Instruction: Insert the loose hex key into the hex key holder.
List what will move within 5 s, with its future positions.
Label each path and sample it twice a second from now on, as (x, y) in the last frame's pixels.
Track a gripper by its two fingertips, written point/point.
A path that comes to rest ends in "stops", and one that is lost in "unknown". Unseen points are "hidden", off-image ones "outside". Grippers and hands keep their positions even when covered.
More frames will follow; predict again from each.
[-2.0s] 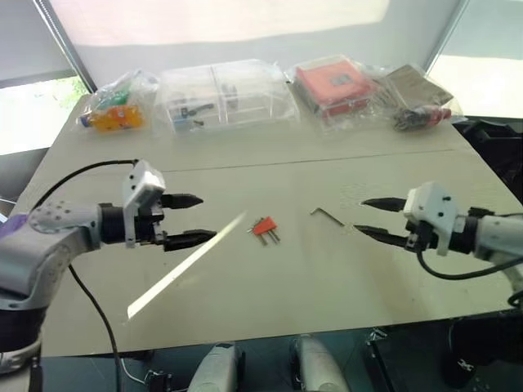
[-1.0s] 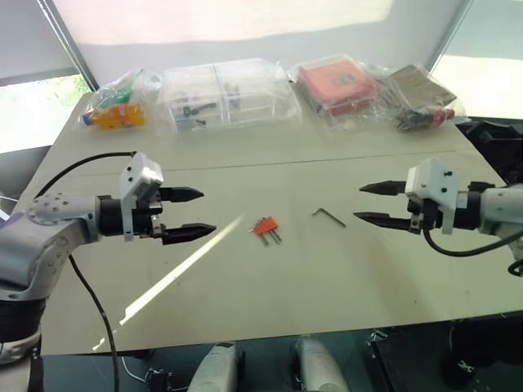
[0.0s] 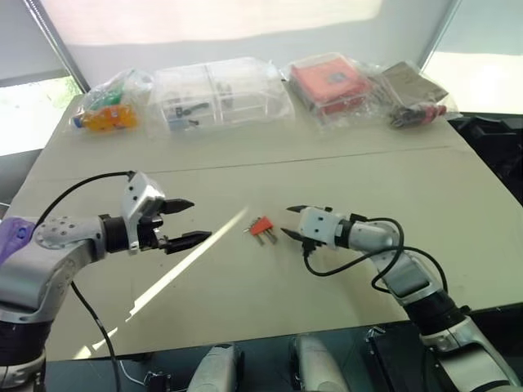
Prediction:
orange hex key holder: (264, 228) (258, 229) (255, 229) (255, 229) (255, 229) (258, 218) (265, 188) (266, 162) (266, 162) (266, 161) (270, 164)
left gripper: (195, 204)/(212, 234) (192, 204)/(210, 234) (190, 203)/(210, 233) (190, 202)/(210, 232) (190, 201)/(210, 231) (199, 189)/(218, 219) (219, 162)/(237, 189) (244, 141)/(259, 167) (257, 144)/(271, 169) (263, 151)/(275, 163) (270, 158)/(279, 165)
right gripper: (286, 209)/(280, 229) (269, 217)/(263, 237) (260, 220)/(256, 240) (263, 220)/(258, 239) (266, 220)/(261, 238) (269, 210)/(265, 225) (277, 179)/(275, 194) (280, 151)/(280, 168) stops

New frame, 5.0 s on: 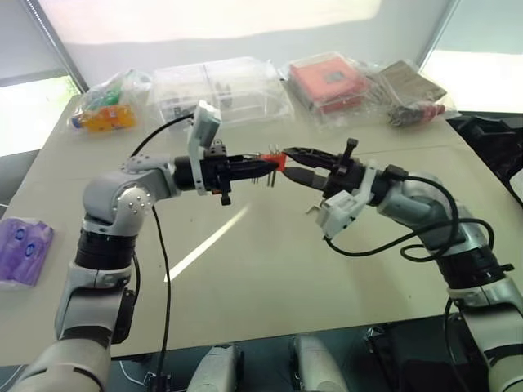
orange hex key holder: (270, 164) (258, 167) (245, 166) (245, 166) (252, 162) (259, 150) (264, 146) stops
L-shaped metal hex key: (327, 215) (327, 215) (327, 215) (326, 202) (319, 136) (286, 80) (275, 102) (268, 100) stops
left gripper: (270, 158)/(279, 165) (259, 163)/(267, 169) (245, 163)/(254, 168) (245, 163)/(253, 168) (253, 159)/(261, 163) (260, 147)/(268, 151) (265, 143)/(272, 147) stops
right gripper: (282, 151)/(281, 170) (303, 140)/(291, 181) (331, 196)/(313, 218) (323, 189)/(310, 201) (318, 121)/(312, 125) (289, 60)/(284, 64) (277, 82)/(273, 85) (270, 81)/(266, 84) stops

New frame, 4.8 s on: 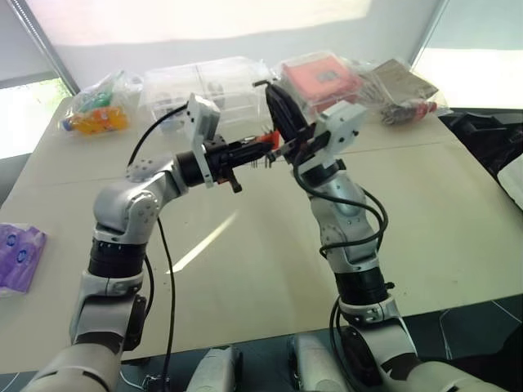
orange hex key holder: (266, 145) (266, 145) (267, 143) (267, 142) (266, 142) (264, 142) (262, 140) (262, 137) (265, 139) (288, 175) (304, 207)
L-shaped metal hex key: (270, 102) (270, 104) (271, 101) (271, 100) (271, 101) (270, 102) (268, 104) (269, 113) (274, 132) (297, 175) (313, 207)
left gripper: (266, 141)/(274, 145) (266, 141)/(274, 145) (266, 139)/(274, 143) (266, 138)/(274, 142) (265, 138)/(273, 142) (263, 138)/(271, 142) (261, 135)/(270, 139) (262, 132)/(270, 136) (265, 134)/(273, 138) (286, 171)/(294, 174) (302, 202)/(310, 205)
right gripper: (271, 82)/(266, 86) (272, 84)/(267, 87) (273, 81)/(268, 84) (274, 81)/(269, 84) (274, 81)/(269, 84) (273, 81)/(268, 85) (272, 83)/(267, 86) (272, 90)/(264, 95) (305, 113)/(287, 125) (352, 143)/(328, 157) (369, 157)/(345, 170)

